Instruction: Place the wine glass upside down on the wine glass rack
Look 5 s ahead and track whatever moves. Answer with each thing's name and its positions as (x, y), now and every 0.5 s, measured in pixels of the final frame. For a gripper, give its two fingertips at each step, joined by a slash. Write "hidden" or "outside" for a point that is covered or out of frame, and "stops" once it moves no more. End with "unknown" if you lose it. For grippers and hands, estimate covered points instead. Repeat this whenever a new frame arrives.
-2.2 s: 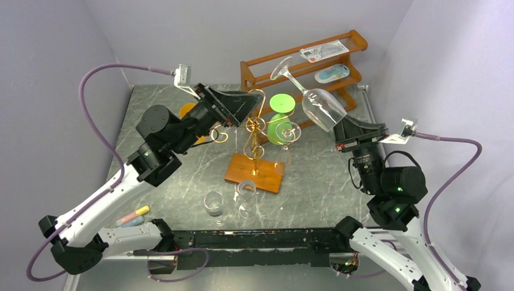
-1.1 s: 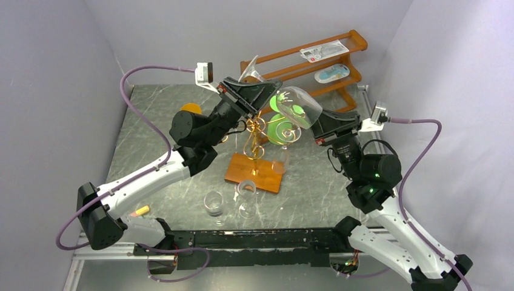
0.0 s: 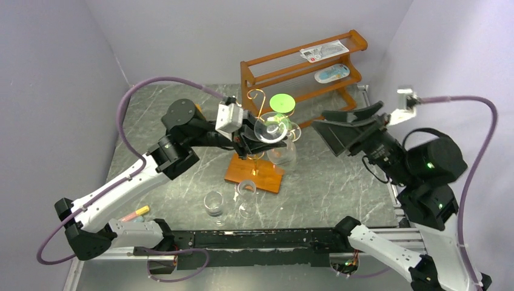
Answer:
clear wide wine glass: (278, 145) (279, 148) (277, 152) (275, 155) (270, 152) (250, 128) (211, 94) (190, 99) (198, 116) (204, 119) (219, 125)
robot's left gripper: (287, 143)/(287, 144) (289, 151)/(289, 153) (286, 154)/(285, 159) (284, 154)/(283, 162) (281, 157)/(281, 159) (262, 118)/(262, 120) (213, 82)/(214, 83) (194, 92)/(195, 92) (206, 102)/(206, 103) (215, 113)/(216, 114) (226, 123)/(227, 124)
robot's right gripper: (311, 121)/(321, 112) (287, 133)/(291, 132) (284, 141)/(284, 141) (284, 145)/(284, 145) (286, 140)/(286, 141) (311, 118)/(315, 121) (312, 115)/(321, 119) (317, 115)/(326, 120) (316, 115)/(326, 120) (317, 115)/(326, 120) (322, 116)/(331, 121)

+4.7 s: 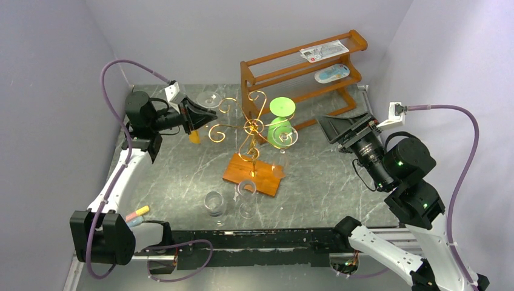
clear wide wine glass: (206, 121) (222, 126) (227, 126) (230, 124) (230, 123) (230, 123) (228, 122) stops
robot's left gripper: (217, 115)/(217, 116) (228, 123)/(228, 124) (236, 126)/(236, 127) (238, 118)/(238, 119) (237, 116)/(238, 116) (238, 116)/(239, 117) (234, 111)/(234, 112) (227, 116)/(230, 120) (212, 116)/(223, 124) (193, 123)/(210, 126) (178, 130)/(197, 130)
robot's right gripper: (317, 116)/(327, 120) (321, 117)/(330, 122) (317, 119)/(327, 125) (316, 120)/(325, 126) (315, 121)/(324, 126) (315, 122)/(324, 127) (314, 122)/(323, 128) (312, 124)/(322, 129) (309, 129)/(321, 133) (295, 128)/(311, 127) (284, 136)/(297, 126)

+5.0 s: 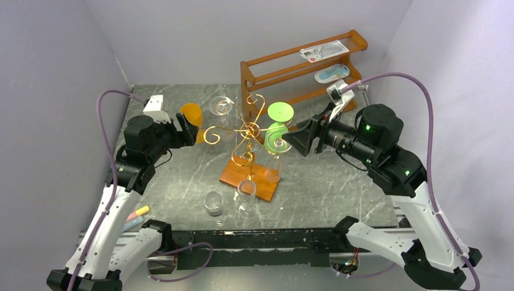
clear champagne flute: (247, 199) (247, 199) (247, 199) hidden hidden hidden hidden hidden (249, 192) (251, 187) (230, 169)
robot's left gripper: (176, 128)/(197, 128) (175, 119)/(197, 118) (178, 119)/(200, 118) (178, 119)/(200, 118) (178, 119)/(200, 118) (177, 120)/(200, 119) (178, 120)/(200, 120) (177, 120)/(199, 120) (176, 121)/(198, 121) (162, 112)/(186, 110) (138, 106)/(161, 101)
robot's right gripper: (283, 136)/(296, 125) (271, 151)/(277, 138) (252, 190)/(254, 175) (248, 222)/(249, 201) (241, 213)/(245, 190) (241, 210)/(245, 187) (242, 213)/(245, 194) (243, 212)/(244, 210) (249, 209)/(249, 206) (269, 195)/(270, 192) (245, 189)/(245, 185)

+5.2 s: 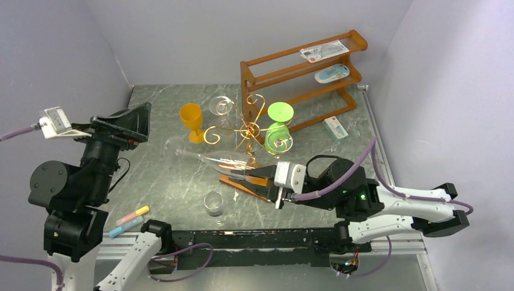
clear champagne flute: (214, 158) (187, 126) (183, 114) (177, 108) (172, 105) (167, 105) (163, 109) (170, 123) (193, 147) (209, 158) (218, 158)
robot's left gripper: (129, 108)/(148, 102) (137, 100)/(147, 95) (161, 97)/(158, 93) (161, 98)/(158, 97) (165, 95)/(163, 95) (159, 94)/(159, 95) (156, 96)/(158, 97) (172, 119)/(175, 120) (199, 146)/(201, 148) (213, 154)/(214, 156) (219, 152)/(220, 154)
robot's right gripper: (230, 176)/(231, 173) (201, 152)/(203, 149) (192, 145)/(195, 142) (192, 135)/(195, 132) (187, 134)/(190, 131) (184, 144)/(192, 132) (210, 148)/(227, 126) (246, 136)/(262, 116) (262, 135)/(277, 118) (272, 136)/(286, 121) (272, 137)/(286, 122)

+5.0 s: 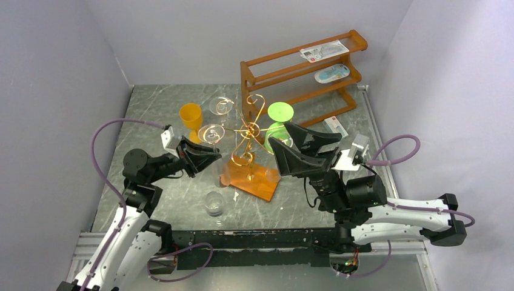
robot's left gripper: (219, 152)/(220, 154) (224, 153)/(225, 155) (222, 146)/(224, 147) (217, 146)/(218, 147) (218, 151)/(219, 152) (219, 149)/(222, 153) (210, 150)/(222, 160) (200, 154)/(216, 164) (145, 139)/(169, 141) (111, 122)/(139, 119) (114, 122)/(142, 120)
robot's right gripper: (272, 136)/(286, 122) (272, 137)/(286, 123) (272, 138)/(286, 123) (273, 137)/(286, 123) (271, 138)/(285, 124) (268, 140)/(283, 125) (265, 141)/(280, 127) (254, 139)/(271, 124) (215, 180)/(226, 157) (202, 215)/(210, 194) (207, 210)/(211, 203)

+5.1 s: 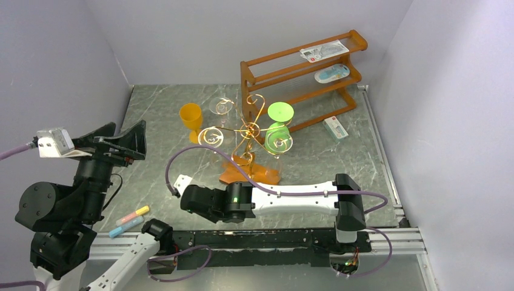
clear tall wine glass: hidden hidden (202, 162) (194, 126) (198, 119) (193, 120) (186, 119) stops
robot's left gripper: (115, 122)/(143, 120) (119, 122)/(147, 120) (114, 128)/(134, 124) (130, 120)/(138, 119) (163, 107)/(157, 112) (172, 101)/(166, 104) (176, 101)/(172, 104) (176, 100)/(173, 104) (174, 102)/(171, 106) (176, 101)/(172, 106) (169, 105)/(169, 105)
robot's right gripper: (209, 209)/(210, 207) (209, 206)/(209, 206) (205, 176)/(205, 175) (196, 144)/(196, 143) (210, 139)/(210, 139) (205, 145)/(206, 145) (198, 144)/(198, 143) (195, 140)/(195, 140) (195, 141)/(196, 141) (197, 138)/(197, 138) (199, 140)/(199, 140)

